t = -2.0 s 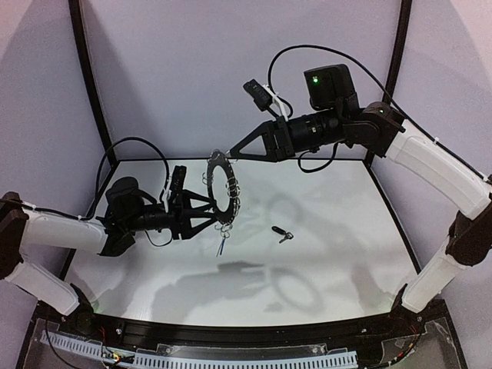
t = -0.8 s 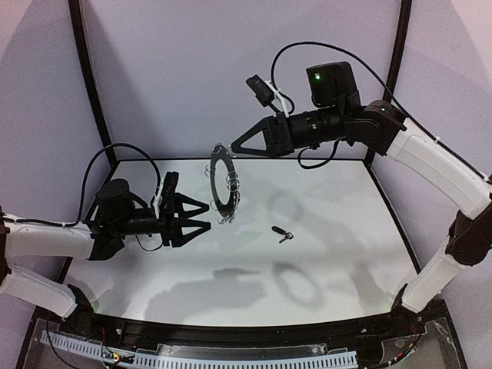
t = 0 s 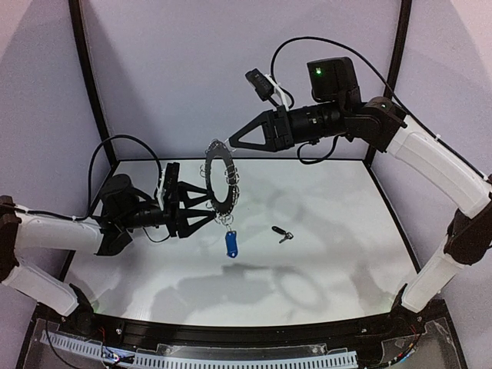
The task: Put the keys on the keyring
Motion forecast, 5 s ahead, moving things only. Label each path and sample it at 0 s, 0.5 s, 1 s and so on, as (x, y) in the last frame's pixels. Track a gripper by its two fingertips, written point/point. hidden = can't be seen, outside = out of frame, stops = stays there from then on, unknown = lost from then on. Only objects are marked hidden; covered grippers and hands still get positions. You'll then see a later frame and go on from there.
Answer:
large metal ring with small keyrings: (221, 179) (219, 176) (222, 179) (218, 195) (208, 218) (204, 232) (206, 241) (206, 245) (205, 243) (205, 234) (205, 225)
key with blue tag: (231, 244) (231, 235) (227, 229) (220, 239) (211, 257) (211, 264) (207, 272) (205, 276) (205, 274) (206, 267) (207, 261)
left gripper: (212, 193)/(216, 214) (219, 200)/(220, 203) (212, 202)/(212, 204) (206, 205)/(206, 207) (201, 208)/(201, 210) (200, 211)/(200, 213) (204, 218)/(204, 220) (205, 221)/(205, 224) (205, 214)/(205, 220) (201, 206)/(202, 216) (199, 200)/(201, 211)
right gripper: (228, 140)/(228, 143) (226, 138)/(226, 141) (235, 141)/(235, 144) (238, 151)/(237, 162) (237, 165)/(235, 186) (222, 188)/(223, 209) (206, 204)/(208, 214) (201, 213)/(202, 217) (202, 212)/(203, 214) (203, 204)/(203, 206) (203, 195)/(203, 197)

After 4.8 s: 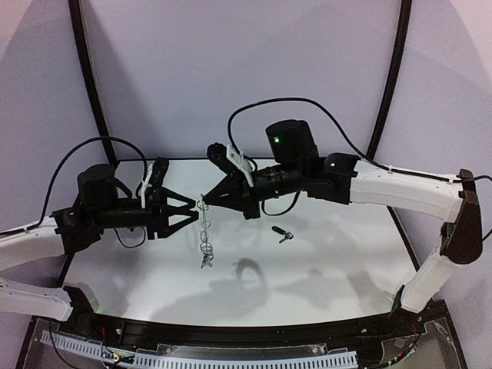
large metal ring with small keyrings: (204, 226) (205, 223) (205, 219) (206, 218) (208, 222) (205, 223) (201, 230) (201, 238) stops
key with blue tag: (207, 261) (208, 260) (203, 256) (208, 255) (208, 259) (208, 256) (207, 261) (206, 269) stops
left gripper: (196, 203)/(199, 215) (202, 198)/(204, 206) (201, 190)/(203, 199) (203, 189)/(204, 198) (205, 198)/(206, 202) (203, 203)/(203, 205) (199, 210)/(199, 213) (198, 218)/(198, 220) stops
right gripper: (202, 198)/(203, 201) (203, 191)/(203, 193) (202, 184)/(202, 187) (202, 184)/(202, 186) (204, 189)/(204, 192) (222, 180)/(213, 197) (258, 188)/(258, 204) (280, 211)/(288, 215) (282, 222)/(284, 223) (283, 228)/(285, 230) (284, 228)/(286, 230)

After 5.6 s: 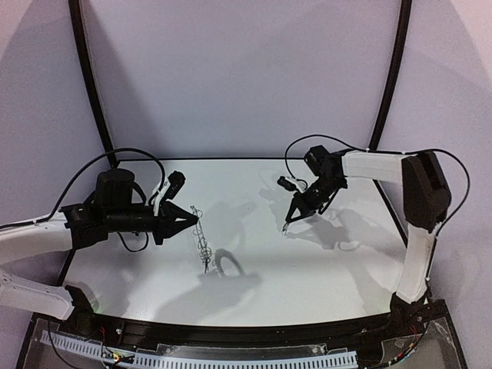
large metal ring with small keyrings: (201, 235) (208, 227) (219, 227) (232, 232) (234, 236) (232, 241) (237, 238) (237, 234) (233, 236) (233, 234) (234, 239)
key with blue tag: (206, 266) (211, 259) (220, 262) (230, 268) (228, 272) (223, 278) (230, 274) (231, 269) (227, 272) (230, 270) (231, 275)
key with black tag: (285, 228) (279, 212) (272, 202) (257, 213) (246, 220) (243, 220) (243, 220) (243, 221) (241, 220) (241, 215) (241, 220)
left gripper: (198, 218)/(198, 221) (206, 209)/(206, 211) (216, 206)/(216, 208) (229, 216)/(229, 218) (234, 220)/(234, 222) stops
right gripper: (286, 220)/(288, 221) (279, 201)/(279, 203) (272, 188)/(272, 191) (258, 199)/(258, 201) (244, 206)/(244, 209) (238, 207)/(238, 209) (238, 207)/(238, 210) (239, 208)/(239, 210) (239, 207)/(239, 209) (237, 203)/(237, 205) (234, 205)/(234, 207)

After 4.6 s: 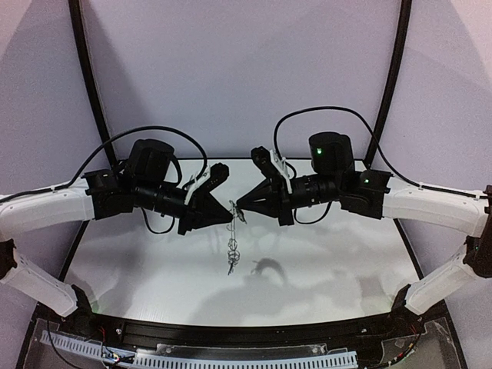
large metal ring with small keyrings: (233, 233) (234, 240) (234, 241) (233, 241) (232, 240) (232, 239) (231, 238) (229, 236) (227, 223) (223, 239) (225, 251)
key with blue tag: (231, 268) (232, 276) (234, 278) (231, 278) (229, 277) (231, 276) (232, 274) (229, 271) (231, 256) (229, 272) (230, 285)
key with black tag: (241, 214) (241, 222) (241, 223) (239, 219) (239, 218) (240, 220) (241, 221) (240, 217) (228, 211) (228, 225) (231, 237)
left gripper: (233, 217)/(233, 219) (232, 218)/(232, 221) (231, 219)/(231, 221) (231, 220)/(231, 222) (231, 220)/(231, 222) (230, 220)/(230, 222) (229, 220)/(229, 222) (226, 217)/(226, 219) (222, 204)/(222, 208) (206, 192)/(213, 211) (205, 188)/(212, 218)
right gripper: (236, 202)/(236, 204) (234, 206)/(234, 208) (233, 207)/(233, 210) (233, 204)/(233, 207) (233, 204)/(233, 206) (231, 205)/(231, 208) (229, 207)/(229, 209) (225, 205)/(225, 207) (217, 197)/(217, 199) (218, 210)/(218, 212) (221, 221)/(221, 224)

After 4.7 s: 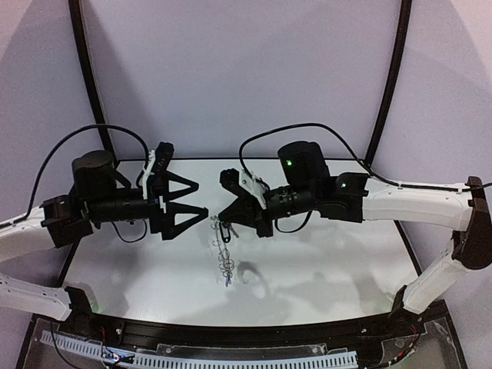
large metal ring with small keyrings: (221, 246) (227, 255) (233, 265) (231, 260) (233, 252) (237, 247) (237, 246) (236, 246) (239, 243) (241, 240) (239, 239)
key with blue tag: (228, 280) (231, 290) (234, 300) (230, 294) (235, 288) (239, 283) (236, 282) (232, 281) (236, 277) (236, 274) (231, 272)
key with black tag: (228, 231) (233, 242) (239, 252) (238, 246) (239, 237) (242, 230) (242, 229) (242, 229) (244, 227) (247, 224) (247, 220)
left gripper: (199, 186)/(208, 213) (209, 189)/(216, 221) (219, 192)/(223, 229) (229, 209)/(226, 242) (232, 211)/(230, 236) (236, 213)/(234, 230) (235, 214)/(235, 229) (235, 215)/(235, 228) (235, 217)/(236, 227) (237, 220)/(237, 224) (233, 218)/(234, 223)
right gripper: (218, 215)/(218, 218) (224, 226)/(224, 228) (229, 237)/(229, 239) (229, 230)/(230, 233) (229, 223)/(229, 225) (229, 219)/(229, 222) (231, 218)/(231, 220) (233, 216)/(233, 218) (234, 214)/(235, 216) (236, 209)/(237, 211) (239, 205)/(240, 207)

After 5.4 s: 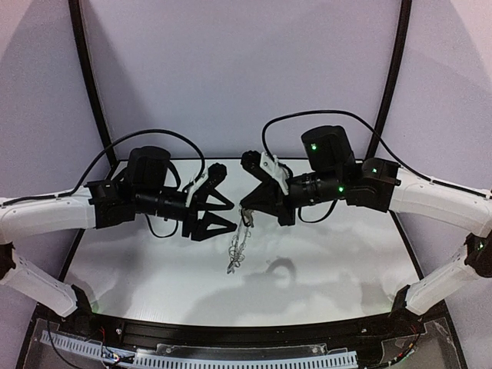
large metal ring with small keyrings: (241, 235) (245, 230) (243, 225) (248, 219) (246, 229) (244, 232) (248, 227) (259, 213) (259, 209) (251, 206) (247, 219)
key with blue tag: (231, 268) (245, 263) (231, 256) (229, 245) (221, 254) (220, 260) (231, 254) (245, 248) (241, 246) (241, 239) (241, 250)
key with black tag: (247, 218) (249, 214) (249, 214) (250, 217) (253, 217) (258, 213) (258, 213) (254, 215) (250, 209) (248, 205) (253, 206)
left gripper: (234, 205)/(238, 227) (239, 200)/(245, 223) (239, 200)/(246, 220) (238, 202)/(244, 219) (243, 201)/(247, 217) (249, 207)/(249, 210) (249, 206)/(249, 209) (249, 208)/(249, 211) (247, 203)/(247, 205) (241, 195)/(242, 200) (235, 191)/(242, 204)
right gripper: (240, 202)/(241, 204) (239, 199)/(240, 201) (240, 199)/(241, 201) (240, 201)/(241, 203) (242, 202)/(243, 204) (243, 200)/(244, 203) (244, 198)/(245, 201) (245, 199)/(246, 201) (247, 194)/(247, 196) (246, 191)/(247, 193) (247, 189)/(248, 191)

